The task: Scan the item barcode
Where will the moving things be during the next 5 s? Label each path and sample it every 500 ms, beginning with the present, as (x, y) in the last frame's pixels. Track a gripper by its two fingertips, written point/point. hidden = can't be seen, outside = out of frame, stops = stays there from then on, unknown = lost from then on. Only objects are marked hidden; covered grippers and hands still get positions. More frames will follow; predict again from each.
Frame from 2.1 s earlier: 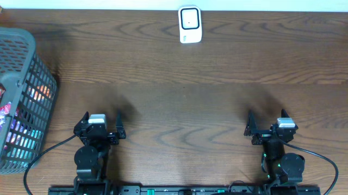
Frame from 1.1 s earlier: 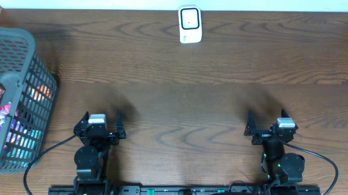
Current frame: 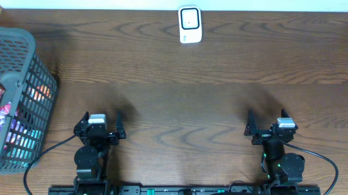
robot's left gripper: (89, 113)/(118, 112) (89, 113)/(118, 112) (93, 112)/(121, 112) (132, 109)/(148, 128) (110, 73)/(137, 105) outside outside outside (2, 143)/(10, 118) (10, 138)/(14, 127) (8, 144)/(16, 121)

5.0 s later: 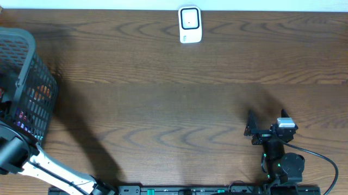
purple packet: (12, 120) (12, 120) hidden hidden (192, 70) (196, 85) (196, 94) stops
robot's left gripper: (7, 145)/(16, 120) (15, 132)/(15, 131) (0, 99)/(0, 96) outside (160, 56)/(162, 55) (179, 89)/(203, 92) (115, 32)/(144, 26) outside outside/(4, 113) (17, 157)/(27, 131) (30, 151)/(35, 141)

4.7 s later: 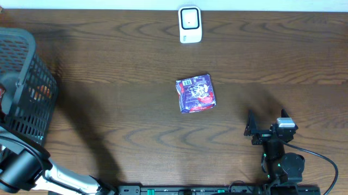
teal packet: hidden hidden hidden (106, 18) hidden hidden hidden (225, 92) stops
robot's left gripper: (22, 159)/(33, 134) (32, 145)/(32, 144) outside (80, 19)/(81, 18) (194, 53)/(196, 53) (212, 76)/(213, 76) (215, 76)/(228, 89) (192, 44)/(211, 59) outside/(6, 12) outside outside/(4, 83)

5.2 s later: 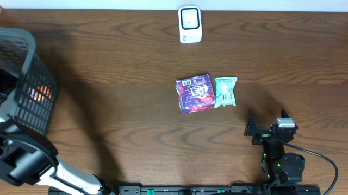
small orange pack: (40, 93) (40, 93) (41, 94) (41, 94) hidden (69, 23) (168, 71) (164, 94) stops
robot's left gripper: (1, 103)/(18, 86) (16, 104)/(31, 89) (30, 103)/(43, 89) (42, 97)/(43, 96) outside (77, 27)/(79, 27) (162, 69)/(164, 70) (155, 83)/(168, 87) (102, 24)/(135, 23) outside outside

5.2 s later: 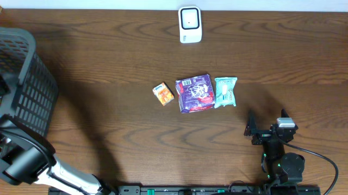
red-brown snack bar: hidden hidden (1, 94) (1, 95) (8, 77) (24, 30) (121, 57) (165, 77) (170, 87) stops
robot's left gripper: outside outside/(0, 107) outside outside outside (40, 37)/(41, 36) (145, 64)/(146, 63) (165, 86)/(170, 85) (144, 80)/(163, 75) (96, 104)/(126, 92) (96, 104)/(126, 92)

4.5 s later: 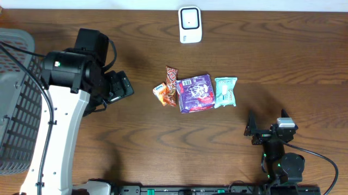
robot's right gripper: (250, 110)/(280, 110) (248, 110)/(278, 109) (230, 121)/(238, 119) (243, 124)/(242, 112) (238, 99)/(261, 103) (231, 82)/(255, 87) (224, 88)/(239, 91) (226, 94)/(226, 94) (248, 79)/(248, 79) (234, 70)/(234, 70) (207, 65)/(207, 65)

